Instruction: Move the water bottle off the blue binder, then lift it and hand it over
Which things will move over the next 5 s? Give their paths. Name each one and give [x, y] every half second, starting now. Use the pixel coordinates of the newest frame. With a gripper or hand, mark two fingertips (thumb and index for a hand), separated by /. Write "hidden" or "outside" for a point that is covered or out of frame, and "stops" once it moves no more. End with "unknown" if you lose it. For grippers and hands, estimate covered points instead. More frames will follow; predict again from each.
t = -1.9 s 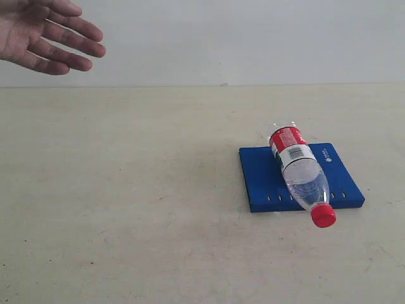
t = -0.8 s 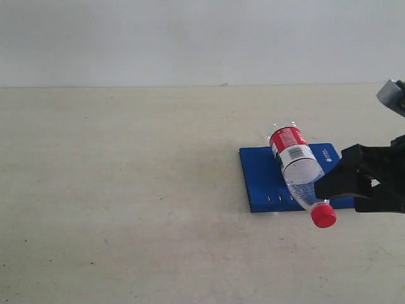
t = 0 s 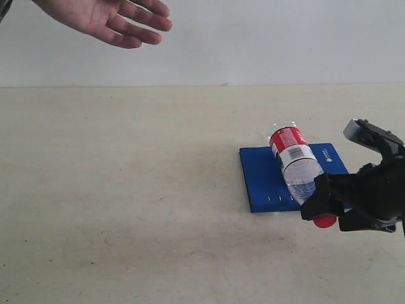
clear water bottle with red cap: [299, 168] [301, 168] [302, 160] [333, 136] [365, 128] [392, 137] [397, 143] [401, 149] stops
human hand: [149, 0]/[168, 13] [101, 0]/[120, 0] [66, 0]/[89, 0] [128, 0]/[149, 0] [154, 0]/[177, 0] [155, 8]/[174, 10] [171, 48]/[182, 59] [181, 72]/[186, 91] [135, 12]/[145, 23] [149, 3]/[162, 12] [148, 0]/[163, 4]
robot's right gripper: [304, 217]/[339, 228] [313, 218]/[331, 223] [318, 208]/[336, 212] [369, 116]/[391, 119] [401, 92]/outside outside outside outside [340, 20]/[378, 13] [267, 198]/[298, 194] [281, 159]/[313, 153]

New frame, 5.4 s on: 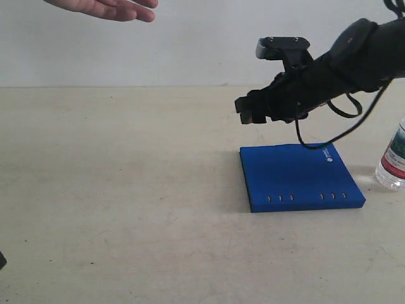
blue ring binder: [299, 177] [301, 177] [304, 189] [326, 240] [326, 240] [326, 240] [326, 240] [328, 241] [306, 242] [268, 244] [230, 246]
human hand: [138, 0]/[155, 0] [121, 0]/[137, 0] [127, 0]/[143, 0] [139, 0]/[155, 0] [134, 0]/[151, 0] [127, 0]/[144, 0] [118, 0]/[135, 2] [106, 0]/[123, 1] [99, 0]/[116, 0] [96, 0]/[113, 0] [92, 0]/[109, 0]
robot's left gripper: [2, 255]/[4, 254] [29, 249]/[32, 248] [33, 245]/[35, 244] [29, 240]/[31, 240] [26, 237]/[28, 237] [22, 233]/[25, 233] [22, 233]/[25, 233] [25, 235]/[27, 235] [23, 233]/[26, 233] [11, 218]/[13, 217] [38, 249]/[46, 244]
robot's right gripper: [241, 119]/[268, 116] [244, 147]/[269, 144] [264, 160]/[266, 160] [263, 181]/[263, 181] [372, 220]/[372, 219] [392, 219]/[392, 219] [394, 202]/[394, 202] [404, 220]/[404, 220] [380, 244]/[380, 243] [277, 232]/[277, 232] [241, 205]/[255, 190]

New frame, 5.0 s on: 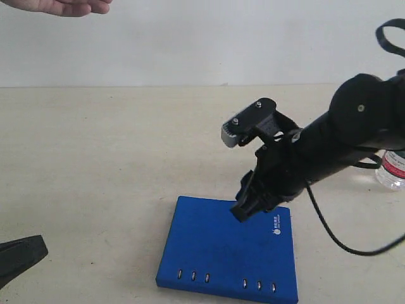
blue ring binder: [230, 246] [230, 246] [230, 246] [248, 219] [259, 197] [261, 193] [261, 193] [253, 194] [227, 196] [216, 193] [214, 192]
human hand: [92, 0]/[109, 0] [94, 0]/[108, 8] [80, 13]/[94, 21] [68, 14]/[82, 21] [59, 19]/[73, 25] [82, 4]/[99, 9] [110, 0]/[127, 1] [97, 0]/[114, 3] [91, 8]/[104, 15] [90, 17]/[103, 26] [89, 19]/[102, 29]
robot's left gripper: [38, 249]/[46, 244] [56, 266]/[67, 263] [60, 234]/[62, 234] [56, 232]/[59, 231] [51, 226]/[54, 225] [123, 218]/[143, 210] [155, 205]/[174, 199] [152, 208]/[172, 202] [152, 208]/[171, 202] [134, 206]/[156, 201] [127, 204]/[150, 200]
robot's right gripper: [241, 205]/[255, 190] [239, 189]/[251, 184] outside [178, 249]/[178, 248] [224, 100]/[224, 100] [261, 179]/[290, 169] [268, 176]/[296, 165] [265, 166]/[283, 170] [251, 175]/[266, 179] [210, 179]/[222, 184] [209, 191]/[210, 191]

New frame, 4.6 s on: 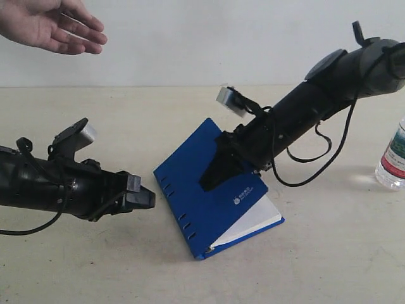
blue ring binder: [215, 193] [214, 192] [199, 172] [192, 195] [192, 211] [192, 211] [194, 225] [208, 219] [223, 231] [225, 228] [224, 220]
human hand: [90, 18]/[103, 28] [89, 19]/[102, 30] [83, 20]/[96, 35] [77, 8]/[89, 25] [59, 9]/[72, 27] [61, 23]/[73, 41] [66, 12]/[78, 31] [64, 8]/[78, 28] [63, 2]/[78, 20] stops
robot's left gripper: [134, 205]/[156, 201] [128, 202]/[150, 198] [127, 167]/[145, 159] [117, 173]/[135, 164] [119, 227]/[134, 214] [130, 241]/[155, 223] [143, 223]/[165, 204] [163, 206]/[181, 189] [183, 224]/[200, 210] [198, 192]/[214, 185] [219, 210]/[234, 202]
robot's right gripper: [201, 187]/[213, 190] [208, 191]/[209, 191] [195, 165]/[195, 165] [212, 180]/[216, 178] [215, 153]/[237, 149] [231, 173]/[231, 173] [241, 217]/[241, 217] [244, 233]/[245, 233] [268, 241]/[269, 241] [270, 245]/[270, 245] [256, 245]/[256, 245]

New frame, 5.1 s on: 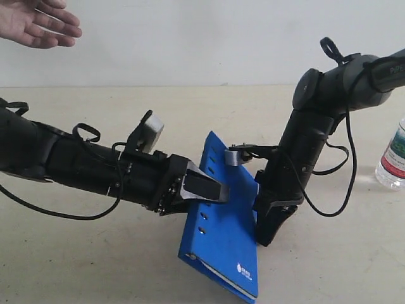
blue ring binder: [224, 219] [193, 187] [116, 191] [53, 161] [103, 94] [172, 59] [175, 50] [161, 27] [147, 13] [133, 2] [134, 23]
human hand: [65, 4]/[78, 23] [84, 15]/[93, 38] [138, 52]/[127, 70] [105, 79]/[109, 93] [123, 41]/[138, 41] [164, 5]/[177, 6] [158, 9]/[170, 15] outside outside outside outside
robot's left gripper: [217, 213]/[233, 204] [182, 181]/[195, 183] [115, 212]/[127, 215] [15, 167]/[29, 169] [3, 150]/[35, 155] outside outside outside outside outside outside
robot's right gripper: [255, 245]/[255, 245] [228, 163]/[228, 163] [280, 27]/[280, 27] outside stops

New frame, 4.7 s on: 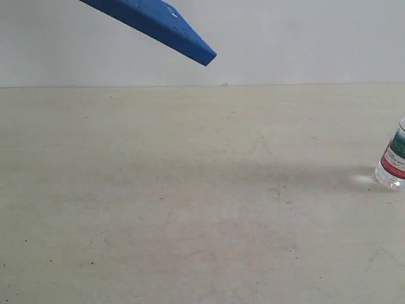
blue ring binder: [127, 0] [137, 35] [148, 70] [175, 105] [197, 77] [200, 53] [221, 57] [232, 73] [206, 100] [164, 128] [117, 156]
human hand: outside outside [128, 37]/[139, 38] [154, 61]/[164, 59] [169, 32]/[180, 36] [166, 10]/[177, 15] [181, 6]/[191, 11] [191, 14]/[200, 16] [176, 39]/[186, 32] [140, 66]/[155, 54] [97, 95]/[118, 77]

